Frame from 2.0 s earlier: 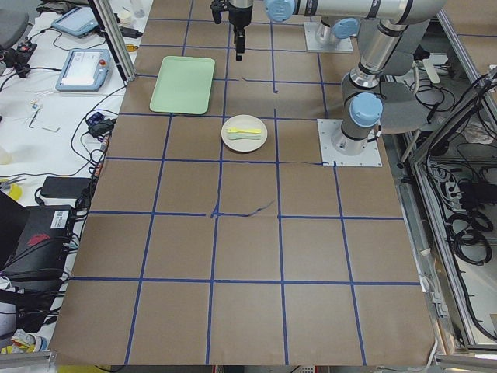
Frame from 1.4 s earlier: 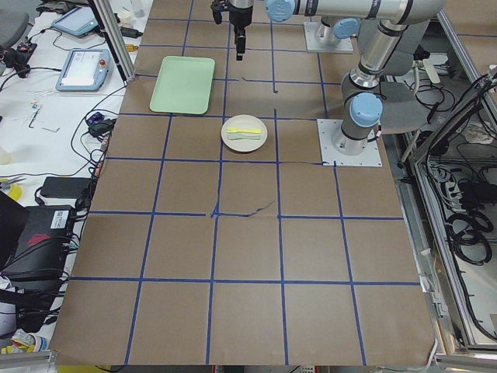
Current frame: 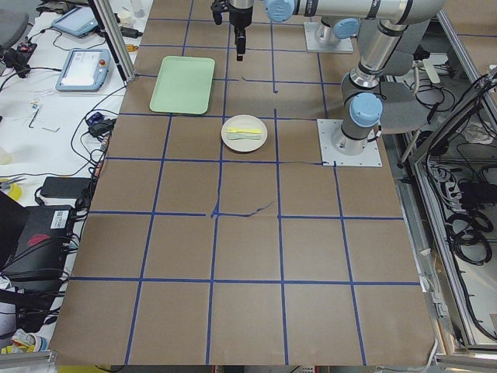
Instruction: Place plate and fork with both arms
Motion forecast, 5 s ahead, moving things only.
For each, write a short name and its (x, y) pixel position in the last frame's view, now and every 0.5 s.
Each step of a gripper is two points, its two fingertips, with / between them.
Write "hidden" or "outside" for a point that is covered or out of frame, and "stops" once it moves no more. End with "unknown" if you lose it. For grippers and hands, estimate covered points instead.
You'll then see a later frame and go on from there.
cream round plate: (244, 133) (244, 133) (244, 133) (244, 133) (239, 127) (229, 117) (220, 106) (196, 88) (183, 79) stops
yellow plastic fork: (244, 131) (244, 131) (244, 131) (244, 131) (239, 125) (229, 114) (220, 104) hidden hidden (184, 80) (184, 80)
pale green spoon: (244, 137) (244, 137) (244, 137) (244, 137) (239, 131) (229, 121) (220, 110) hidden hidden (185, 85) (185, 85)
robot's left gripper: (239, 62)/(237, 47) (238, 67)/(236, 53) (234, 122)/(232, 106) (247, 152)/(245, 137) (250, 156)/(248, 147) (247, 152)/(247, 151) (227, 129)/(227, 128) (194, 100)/(194, 99) (184, 94)/(184, 93) (185, 102)/(185, 91) (198, 98)/(199, 83)

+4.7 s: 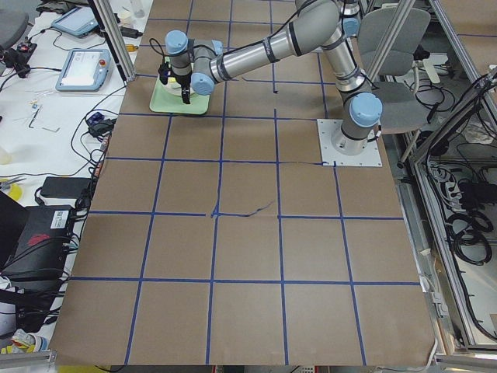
yellow plastic fork: (184, 80) (184, 80) (184, 80) (184, 80) (184, 80) (184, 80) (184, 80) (184, 80) (183, 78) (184, 74) (186, 67)
robot's left gripper: (188, 103)/(188, 89) (210, 90)/(210, 74) (234, 60)/(234, 45) (240, 54)/(241, 40) (241, 57)/(241, 42) stops
robot's right gripper: (237, 0)/outside (237, 0)/outside (237, 1)/outside (226, 15)/(225, 3) (196, 47)/(197, 36) (183, 67)/(185, 58) (187, 81)/(188, 74) (190, 83)/(190, 80) (190, 82)/(190, 81) (187, 73)/(187, 72) (190, 64)/(190, 63)

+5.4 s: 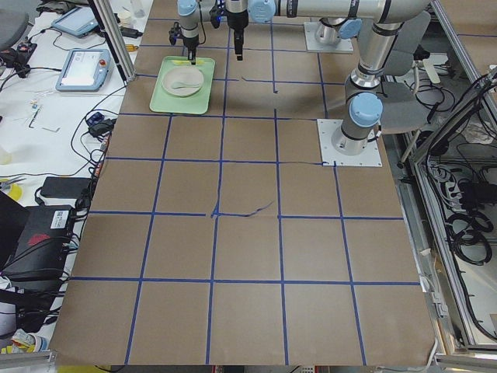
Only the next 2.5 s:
robot's right gripper: (194, 65)/(194, 64) (196, 64)/(197, 57) (209, 36)/(211, 23) (230, 10)/outside (238, 5)/outside (240, 4)/outside

